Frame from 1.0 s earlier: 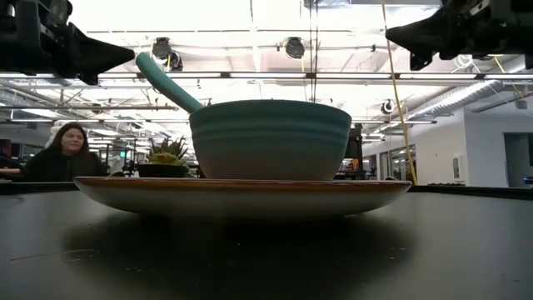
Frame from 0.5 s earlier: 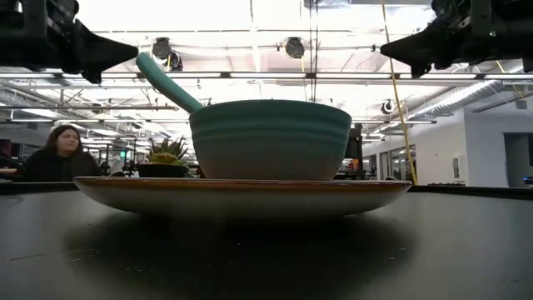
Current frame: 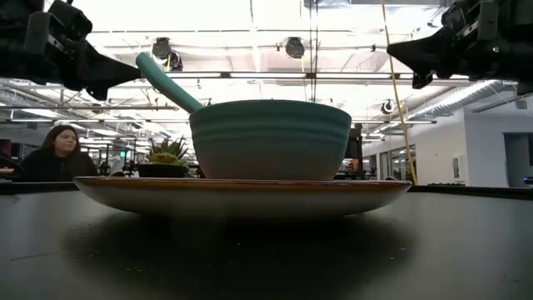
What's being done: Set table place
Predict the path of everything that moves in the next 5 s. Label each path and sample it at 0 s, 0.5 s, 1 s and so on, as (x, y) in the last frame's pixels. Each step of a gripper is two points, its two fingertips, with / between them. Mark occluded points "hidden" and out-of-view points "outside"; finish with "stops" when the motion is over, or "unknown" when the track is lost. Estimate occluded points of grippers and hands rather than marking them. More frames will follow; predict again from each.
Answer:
left gripper: (141, 72)/(140, 76) (138, 58)/(137, 63) (133, 41)/(133, 45) (134, 49)/(134, 53) (128, 41)/(128, 46) (132, 47)/(132, 51) (134, 51)/(134, 56) stops
right gripper: (387, 47)/(387, 51) (398, 56)/(398, 61) (406, 48)/(406, 52) (409, 40)/(409, 44) (412, 35)/(412, 39) (416, 27)/(415, 31) stops

